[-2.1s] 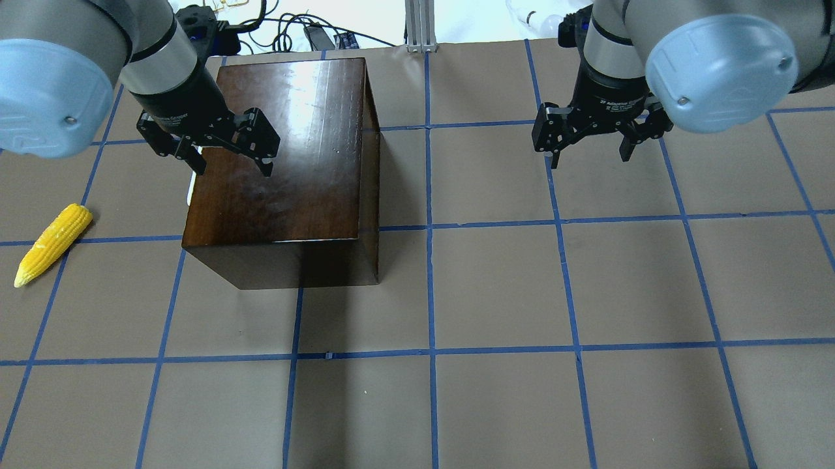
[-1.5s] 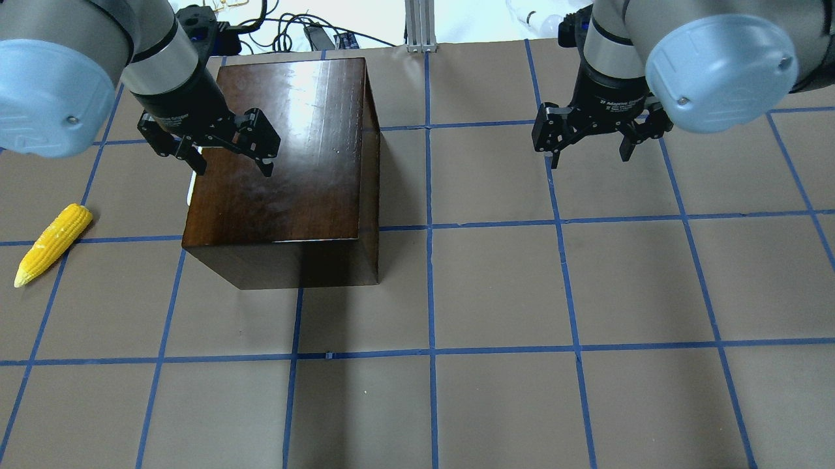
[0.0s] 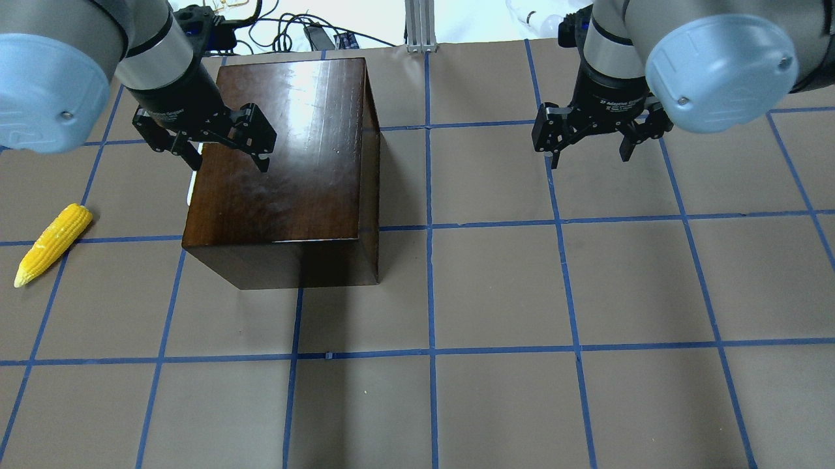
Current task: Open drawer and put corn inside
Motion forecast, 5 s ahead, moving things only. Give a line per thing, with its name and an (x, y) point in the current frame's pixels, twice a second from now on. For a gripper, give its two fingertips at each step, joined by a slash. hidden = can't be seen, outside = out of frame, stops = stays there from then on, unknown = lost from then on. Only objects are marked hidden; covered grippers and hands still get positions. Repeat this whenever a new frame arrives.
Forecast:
robot's left gripper: (203, 166)/(265, 166) (191, 158)/(253, 157) (134, 134)/(195, 128) (89, 143)/(141, 139) (103, 159)/(143, 153) (138, 162)/(170, 152) (162, 166)/(191, 154) (175, 170)/(202, 156) (184, 172)/(210, 157) (186, 177)/(212, 162) (185, 181)/(211, 167)

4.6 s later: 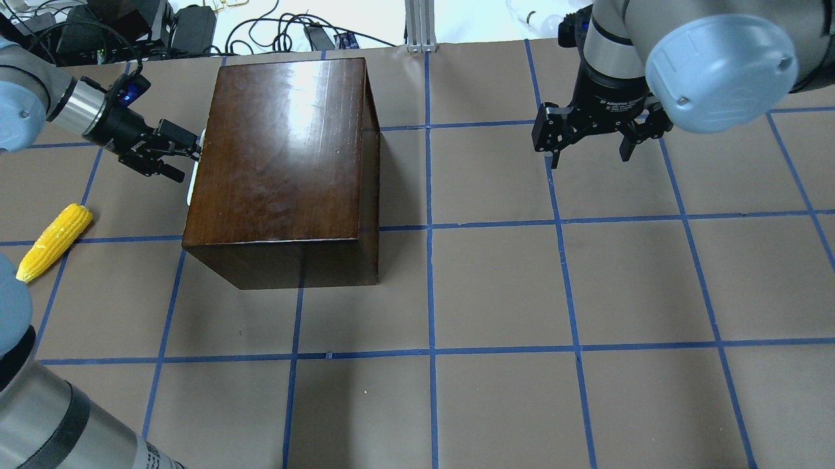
wooden drawer with white handle: (262, 172) (261, 172) (254, 172) (241, 173) (229, 173) (223, 173) (215, 174) (206, 175) (200, 176) (197, 176) (190, 177)
robot's left gripper: (186, 178)/(212, 163) (183, 181)/(210, 167) (171, 182)/(200, 170) (154, 184)/(185, 173) (143, 182)/(174, 171) (137, 178)/(169, 170) (129, 178)/(161, 171) (115, 181)/(148, 175) (109, 177)/(142, 172) (105, 176)/(139, 172) (94, 175)/(130, 173)

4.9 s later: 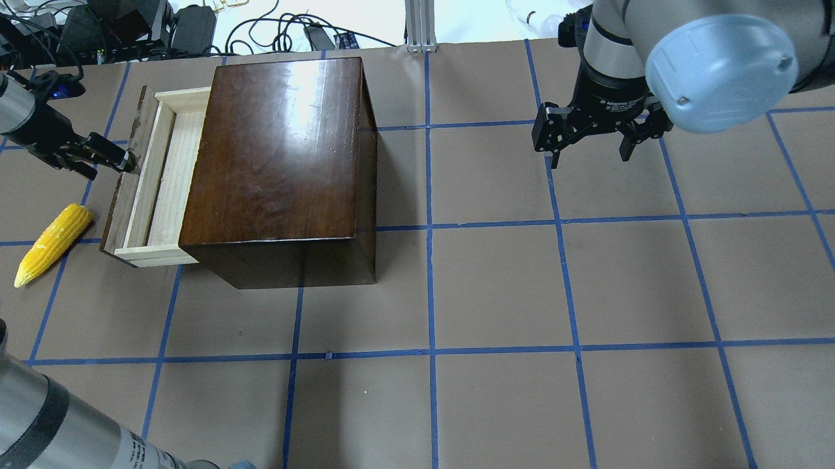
yellow corn cob: (54, 244) (54, 244) (54, 244) (54, 244) (54, 244) (54, 244) (53, 244) (43, 238) (18, 218) (2, 182) (15, 150)
robot's left gripper: (97, 176)/(132, 174) (77, 166)/(115, 165) (27, 175)/(65, 178) (11, 199)/(43, 210) (34, 221)/(65, 237) (40, 229)/(69, 247) (46, 232)/(73, 250) (45, 237)/(58, 245) (14, 218)/(29, 227) outside outside/(6, 150)

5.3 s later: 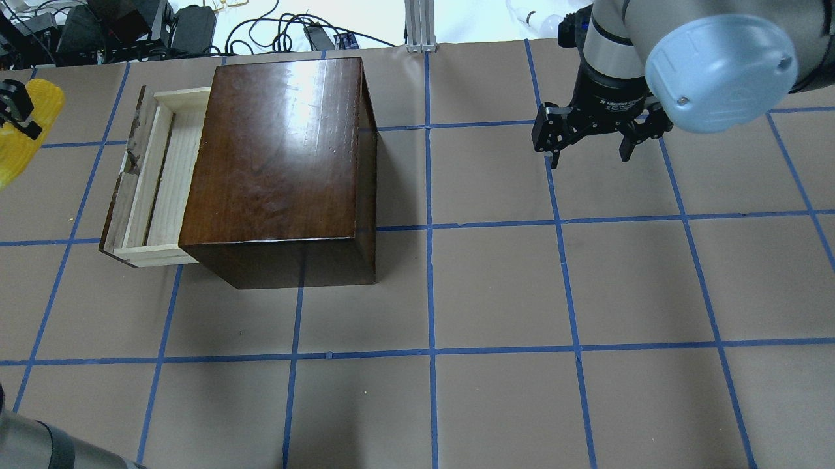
yellow corn cob: (22, 133) (89, 126) (136, 134) (159, 153) (168, 159) (178, 162) stops
robot's left gripper: (24, 134)/(38, 135) (91, 126)/(105, 125) (133, 134)/(147, 132) (159, 155)/(171, 152) (167, 160)/(179, 158) (175, 159)/(189, 155) (155, 152)/(198, 140) (136, 135)/(183, 125) (155, 109)/(208, 103) (202, 111)/(257, 112) (213, 142)/(272, 142)

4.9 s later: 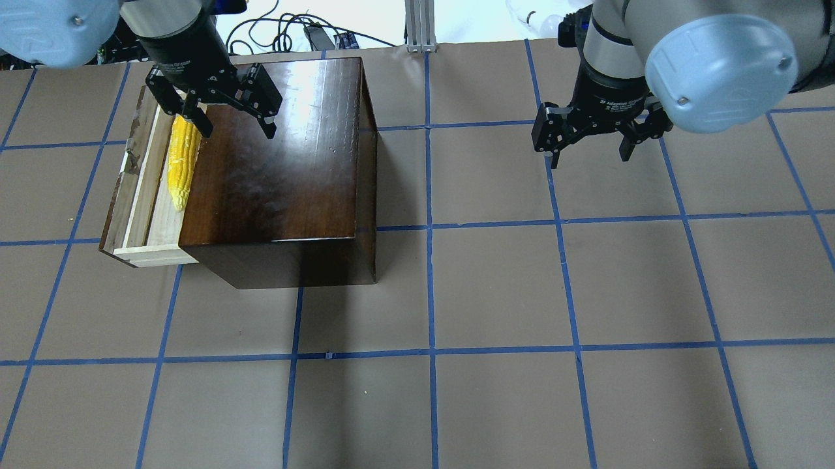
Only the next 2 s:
robot's left gripper: (213, 133)/(271, 133) (214, 155)/(273, 154) (212, 164)/(274, 164) (211, 177)/(272, 178) (212, 176)/(273, 176)

